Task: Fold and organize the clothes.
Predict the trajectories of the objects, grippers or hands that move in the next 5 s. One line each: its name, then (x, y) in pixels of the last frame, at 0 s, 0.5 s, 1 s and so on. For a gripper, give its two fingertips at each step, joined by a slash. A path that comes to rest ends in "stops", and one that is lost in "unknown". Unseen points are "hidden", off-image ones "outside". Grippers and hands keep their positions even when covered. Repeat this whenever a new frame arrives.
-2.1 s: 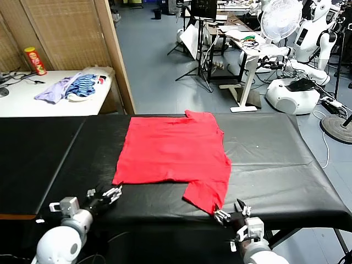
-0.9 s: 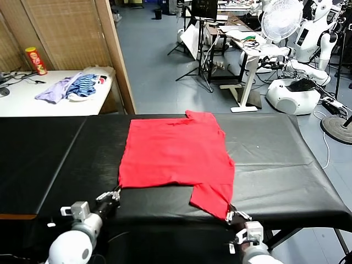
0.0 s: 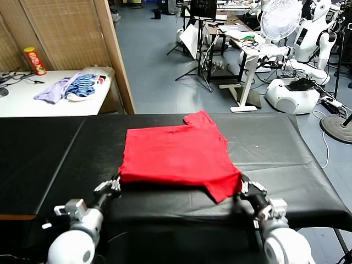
red T-shirt with bear print: (181, 155) (177, 152) (175, 151) (175, 151) (175, 152) (175, 157) (177, 170) (178, 175) stops
robot's left gripper: (119, 170)/(121, 170) (116, 161)/(118, 161) (106, 169)/(124, 168) (111, 178)/(126, 176) (112, 179)/(113, 179) (112, 186)/(114, 187) (110, 207)/(111, 207) (91, 200)/(113, 201) (98, 151)/(118, 149) (115, 147)/(132, 145) (123, 147)/(132, 145)
robot's right gripper: (234, 161)/(232, 161) (223, 152)/(219, 153) (234, 167)/(215, 171) (225, 174)/(222, 175) (229, 175)/(227, 175) (241, 183)/(239, 183) (241, 203)/(235, 205) (258, 175)/(236, 179) (238, 134)/(220, 136) (223, 131)/(206, 133) (215, 134)/(206, 135)

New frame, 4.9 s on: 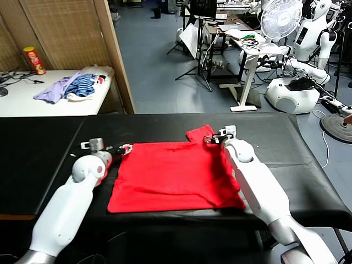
red T-shirt with bear print: (178, 175) (177, 174) (176, 173) (175, 178) (175, 184) stops
robot's left gripper: (120, 147)/(133, 145) (129, 142)/(131, 142) (122, 138)/(123, 137) (115, 155)/(117, 155) (114, 171)/(116, 171) (110, 180)/(120, 182) (112, 173)/(131, 173) (119, 171)/(129, 170) (118, 169)/(120, 169) (110, 171)/(126, 169) (113, 186)/(130, 183)
robot's right gripper: (217, 134)/(205, 135) (212, 129)/(211, 129) (218, 131)/(216, 131) (225, 151)/(224, 151) (226, 168)/(225, 168) (239, 168)/(224, 171) (238, 156)/(220, 158) (228, 158)/(223, 158) (227, 160)/(225, 160) (241, 157)/(221, 158) (242, 155)/(222, 157)

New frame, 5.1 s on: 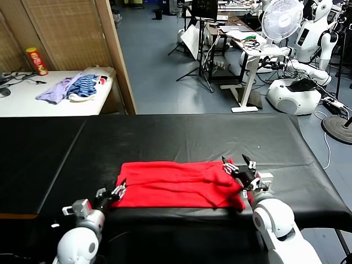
red T-shirt with bear print: (176, 185) (162, 183) (149, 181) (143, 180) (149, 180) (149, 181) (148, 181) (147, 181) (148, 181) (137, 178) (86, 164)
robot's left gripper: (115, 186)/(129, 183) (117, 181)/(119, 181) (74, 167)/(76, 167) (141, 170)/(142, 170) (158, 173)/(160, 173) (157, 172)/(171, 168) (112, 174)/(130, 171) (110, 176)/(126, 170) (121, 180)/(128, 175) (112, 175)/(114, 174) (68, 150)/(71, 151)
robot's right gripper: (242, 155)/(222, 157) (243, 154)/(223, 155) (242, 155)/(221, 156) (248, 161)/(227, 162) (245, 162)/(224, 162) (225, 160)/(205, 164) (185, 162)/(167, 172) (184, 161)/(165, 169) (201, 154)/(181, 159) (223, 161)/(202, 165) (224, 163)/(202, 167)

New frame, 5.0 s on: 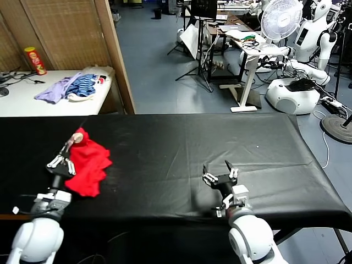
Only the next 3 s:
red T-shirt with bear print: (86, 164) (122, 173) (146, 178) (150, 176) (154, 175) stops
robot's left gripper: (68, 150)/(71, 151) (135, 169)/(137, 169) (160, 163)/(178, 168) (135, 164)/(157, 167) (116, 175)/(138, 177) (103, 190)/(126, 193) (93, 215)/(117, 217)
robot's right gripper: (224, 163)/(202, 167) (225, 170)/(204, 174) (199, 179)/(180, 185) (178, 177)/(169, 178) (187, 161)/(181, 165) (223, 177)/(201, 186) (256, 224)/(229, 226)

